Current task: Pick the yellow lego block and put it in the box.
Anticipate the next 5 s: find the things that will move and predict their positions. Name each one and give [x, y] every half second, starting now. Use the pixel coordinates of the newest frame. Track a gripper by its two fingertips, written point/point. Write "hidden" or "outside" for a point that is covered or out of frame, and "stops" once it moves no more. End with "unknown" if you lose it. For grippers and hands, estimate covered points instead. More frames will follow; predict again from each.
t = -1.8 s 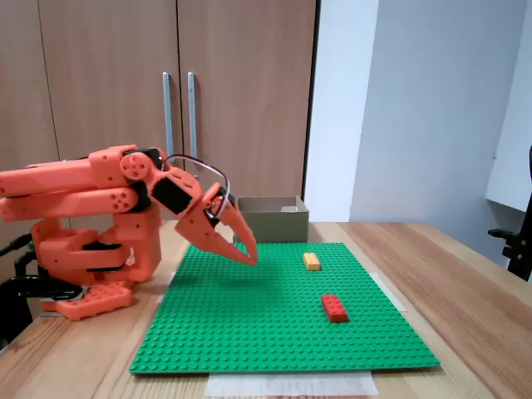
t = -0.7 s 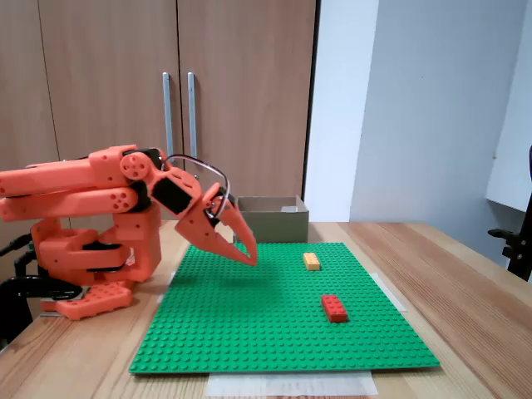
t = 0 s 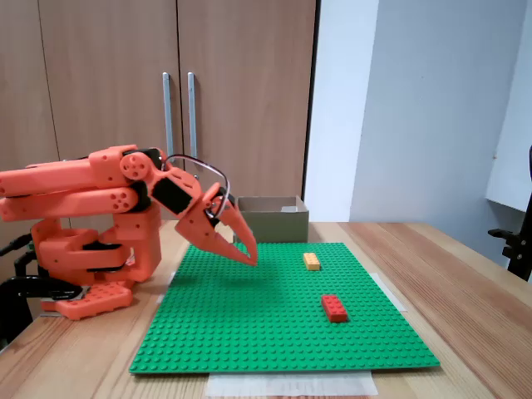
gripper: [250, 276]/[250, 276] [250, 276]/[250, 276] [250, 276]/[250, 276] [250, 276]/[250, 276] [250, 276]/[250, 276] [250, 276]/[250, 276] [250, 276]/[250, 276] [250, 276]/[250, 276] [250, 276]/[250, 276] [250, 276]/[250, 275] [245, 265]/[245, 265]

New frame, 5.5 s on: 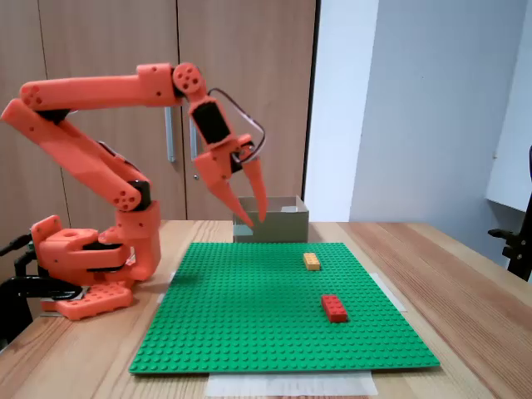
yellow lego block: [311, 261] [311, 261] [311, 261] [311, 261] [311, 261] [311, 262] [307, 262] [303, 262] [305, 246] [299, 216] [286, 183]
gripper: [250, 231]/[255, 229] [267, 215]/[299, 207] [289, 212]/[323, 208] [296, 241]/[326, 241] [302, 260]/[331, 261] [298, 269]/[328, 270] [299, 269]/[318, 269] [296, 269]/[305, 269] [299, 252]/[309, 252] [294, 223]/[303, 221] [277, 181]/[285, 177]

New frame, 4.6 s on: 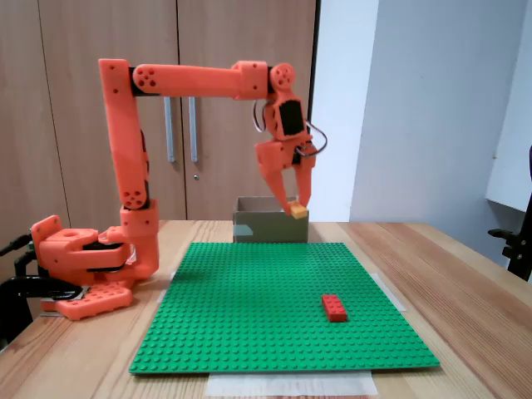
yellow lego block: [297, 209] [283, 176] [272, 151] [273, 171] [276, 199] [274, 214] hidden hidden hidden hidden hidden
gripper: [291, 216]/[300, 214] [274, 171]/[281, 167] [267, 155]/[272, 150] [268, 177]/[273, 173] [271, 202]/[275, 199] [268, 221]/[272, 218] [265, 229]/[269, 226] [265, 233]/[273, 227] [274, 209]/[282, 201] [295, 172]/[298, 165] [326, 142]/[326, 142]

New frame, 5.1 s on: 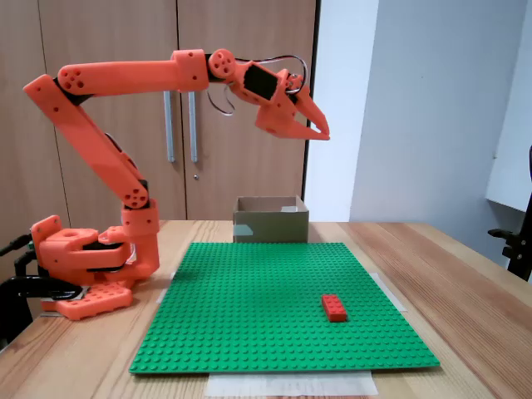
gripper: [330, 135]/[330, 135] [331, 133]/[331, 133] [315, 156]/[315, 156] [307, 186]/[307, 186] [293, 207]/[293, 207] [285, 229]/[285, 229] [278, 246]/[278, 246] [270, 258]/[270, 258] [257, 272]/[257, 272] stops

